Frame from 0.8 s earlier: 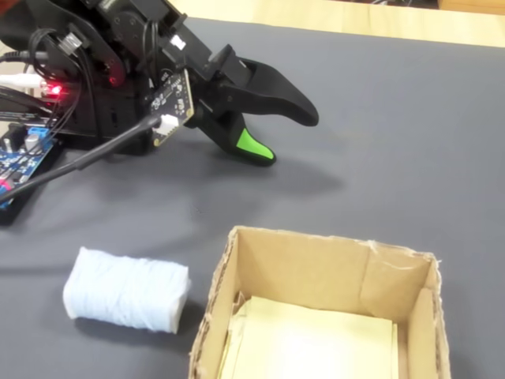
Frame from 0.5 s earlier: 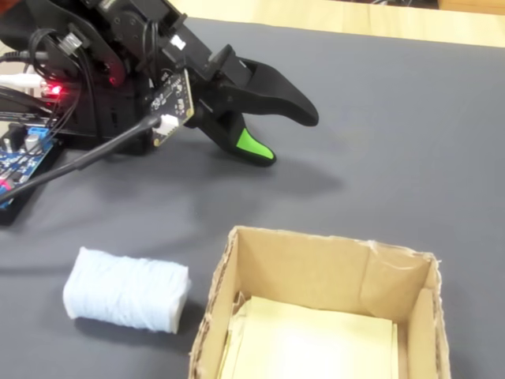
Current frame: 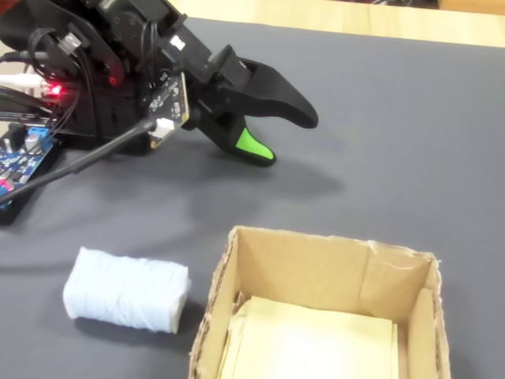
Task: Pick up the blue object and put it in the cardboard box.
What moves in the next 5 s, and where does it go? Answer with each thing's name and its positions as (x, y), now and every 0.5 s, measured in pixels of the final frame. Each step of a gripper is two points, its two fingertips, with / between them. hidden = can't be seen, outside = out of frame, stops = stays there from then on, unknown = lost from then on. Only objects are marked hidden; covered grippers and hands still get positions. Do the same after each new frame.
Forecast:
light blue yarn spool: (126, 290) (126, 290) (126, 290) (126, 290) (126, 290) (126, 290) (125, 287) (116, 272) (108, 258) (162, 208) (252, 190)
gripper: (273, 161)/(314, 124) (273, 161)/(314, 125) (273, 163)/(311, 133) (277, 156)/(304, 144) (255, 164)/(257, 171) (209, 202)/(184, 229) (162, 251)/(124, 294) (147, 247)/(116, 283) (132, 243)/(108, 271) (170, 208)/(167, 212) (247, 203)/(266, 188)

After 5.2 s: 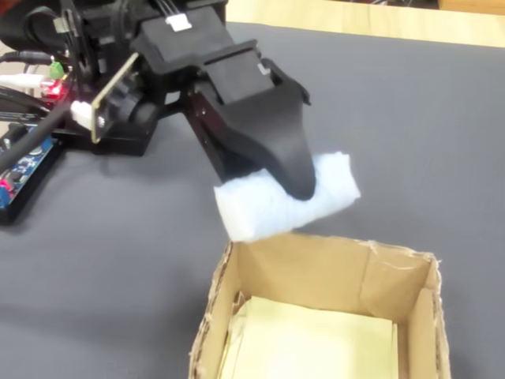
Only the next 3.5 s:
light blue yarn spool: (286, 197) (320, 362) (353, 324) (352, 342) stops
gripper: (279, 215)/(304, 197) (294, 242)/(318, 207) (331, 186)/(362, 140) (331, 136)/(367, 82) (280, 159)/(320, 120) (273, 163)/(314, 126) stops

